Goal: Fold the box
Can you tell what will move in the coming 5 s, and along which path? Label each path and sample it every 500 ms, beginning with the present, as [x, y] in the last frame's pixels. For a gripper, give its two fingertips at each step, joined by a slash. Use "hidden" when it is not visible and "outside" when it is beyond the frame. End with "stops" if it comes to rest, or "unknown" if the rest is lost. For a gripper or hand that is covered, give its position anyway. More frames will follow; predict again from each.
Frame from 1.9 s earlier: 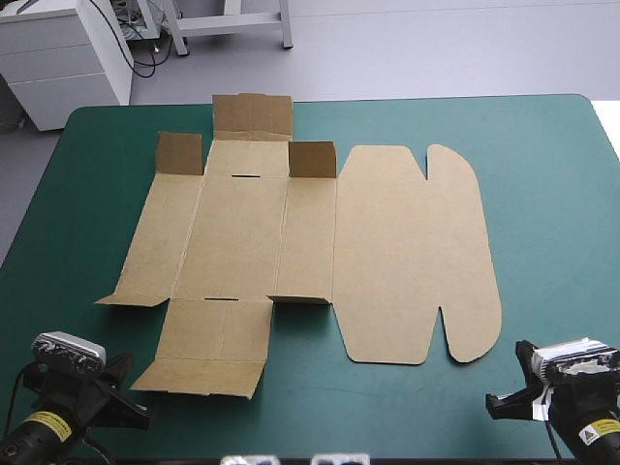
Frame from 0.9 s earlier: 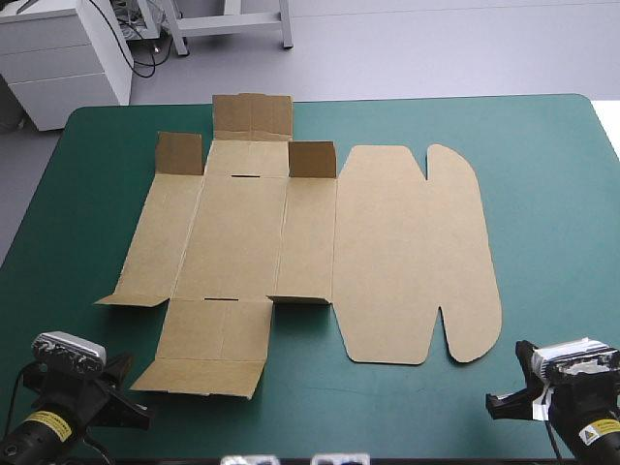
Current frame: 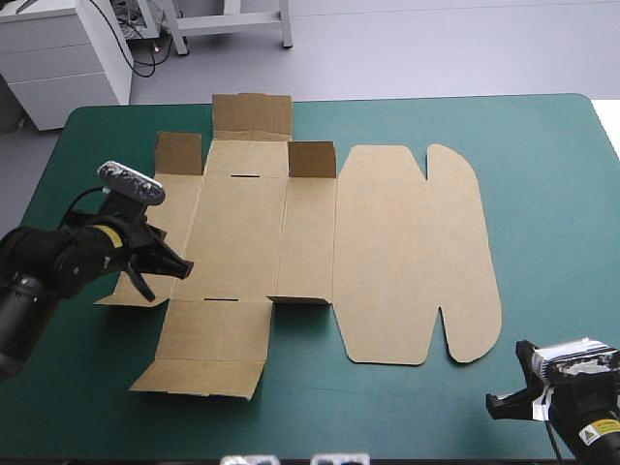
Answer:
brown cardboard box: [310, 248] [310, 248] [310, 248] [310, 248] [321, 246] [335, 244] [339, 243] [340, 243] [340, 243] [330, 245] [344, 235]
left gripper: [167, 234]/[186, 270] [122, 228]/[129, 252] [92, 228]/[82, 243] [122, 254]/[89, 271] [154, 250]/[130, 267] [187, 240]/[167, 256] [197, 240]/[179, 254] [197, 246]/[185, 255] [197, 252]/[190, 256] [192, 236]/[188, 239] [224, 182]/[220, 185]

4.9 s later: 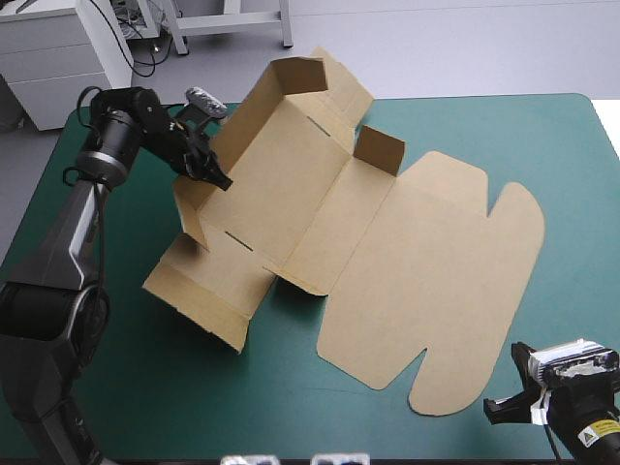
brown cardboard box: [344, 232] [344, 246] [345, 260] [340, 266] [334, 266] stops
left gripper: [219, 183]/[215, 187] [253, 173]/[251, 173] [287, 163]/[286, 160] [291, 168]/[291, 164] [284, 172]/[284, 168] stops
right gripper: [488, 408]/[515, 348] [488, 408]/[515, 348] [488, 408]/[515, 348] [487, 403]/[512, 345] [490, 331]/[513, 280] [474, 253]/[490, 218] [451, 178]/[460, 162] [442, 165]/[448, 158] [444, 199]/[449, 191] [453, 230]/[459, 214] [455, 202]/[469, 171]

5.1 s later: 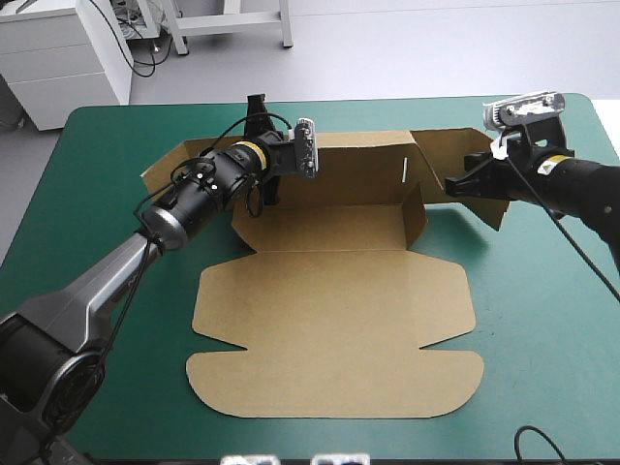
brown cardboard box: [333, 266] [333, 266] [331, 268] [331, 271] [328, 284] [322, 302] [318, 315] [314, 328] [307, 333] [300, 332] [295, 331]
left gripper: [283, 172]/[283, 169] [283, 172]/[283, 169] [282, 174]/[282, 170] [281, 177]/[281, 173] [276, 189]/[276, 186] [269, 205]/[269, 201] [269, 216]/[269, 213] [268, 227]/[268, 224] [262, 230]/[262, 226] [252, 226]/[252, 223] [247, 224]/[247, 220]
right gripper: [451, 189]/[466, 160] [438, 146]/[444, 137] [448, 189]/[452, 181] [450, 180]/[456, 170] [452, 169]/[457, 160] [453, 161]/[458, 154] [456, 163]/[460, 155] [458, 165]/[463, 157] [453, 168]/[458, 161] [443, 173]/[447, 165] [428, 183]/[433, 176]

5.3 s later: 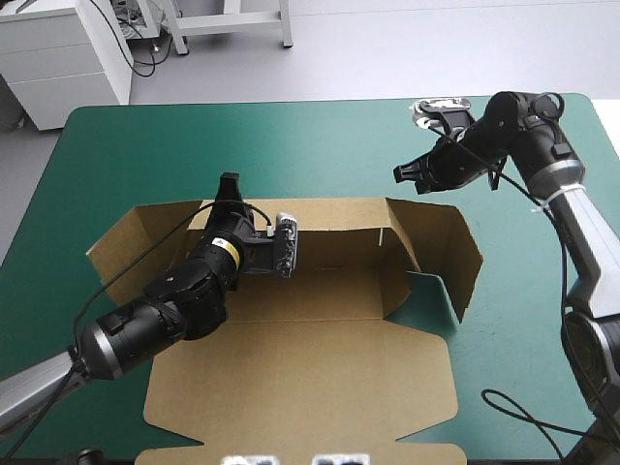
right gripper: [418, 192]/[423, 185] [418, 199]/[422, 193] [403, 211]/[407, 204] [406, 247]/[409, 236] [402, 282]/[407, 262] [394, 298]/[399, 274] [381, 303]/[398, 279] [374, 298]/[395, 277] [371, 287]/[390, 270] [370, 274]/[386, 262] [376, 259]/[390, 250]

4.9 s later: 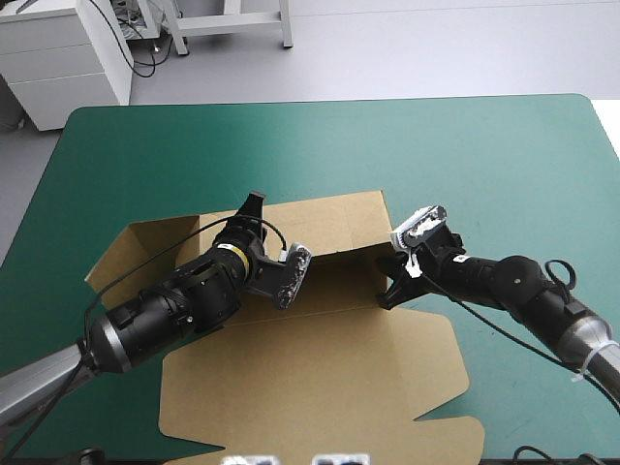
brown cardboard box: [295, 333] [316, 327] [318, 304] [317, 300] [324, 308] [349, 317] [365, 319] [363, 311] [358, 303] [354, 296] [354, 296]
left gripper: [249, 231]/[249, 227] [275, 247]/[295, 216] [256, 277]/[289, 208] [208, 243]/[209, 179] [135, 222]/[118, 178] [103, 224]/[88, 191] [104, 220]/[90, 188] [105, 219]/[92, 187] stops
right gripper: [375, 263]/[389, 254] [379, 245]/[392, 238] [381, 220]/[392, 215] [377, 215]/[388, 209] [381, 218]/[392, 213] [407, 224]/[419, 219] [425, 224]/[438, 219] [417, 209]/[433, 204] [401, 189]/[420, 183] [388, 174]/[413, 168] [387, 188]/[416, 180]

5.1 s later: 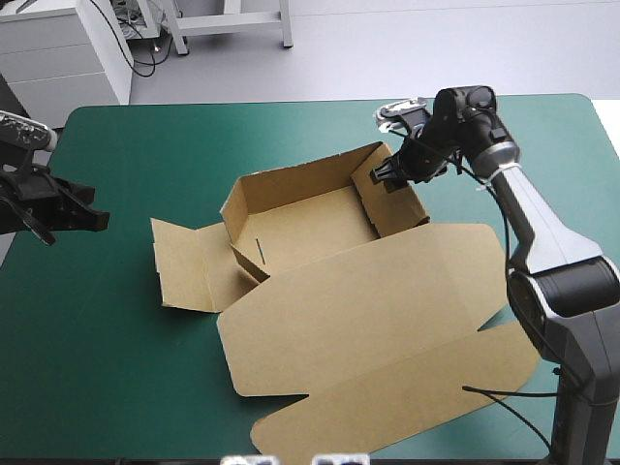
brown cardboard box: [354, 296] [350, 294] [339, 284] [364, 236] [385, 256] [397, 271] [400, 271] [413, 269] [427, 266] [428, 261] [427, 256]
left gripper: [107, 223]/[95, 191] [108, 224]/[96, 192] [112, 223]/[101, 196] [98, 213]/[76, 192] [112, 217]/[97, 200] [132, 223]/[125, 208] [190, 225]/[187, 215] [228, 205]/[226, 197] [268, 193]/[266, 183] [279, 194]/[278, 181] [287, 196]/[286, 179]
right gripper: [387, 191]/[417, 182] [388, 211]/[409, 205] [400, 197]/[410, 194] [456, 158]/[466, 156] [481, 172]/[492, 170] [498, 184]/[510, 182] [497, 184]/[509, 182] [503, 184]/[514, 182] [502, 181]/[514, 179] [502, 178]/[514, 176] [503, 176]/[515, 174]

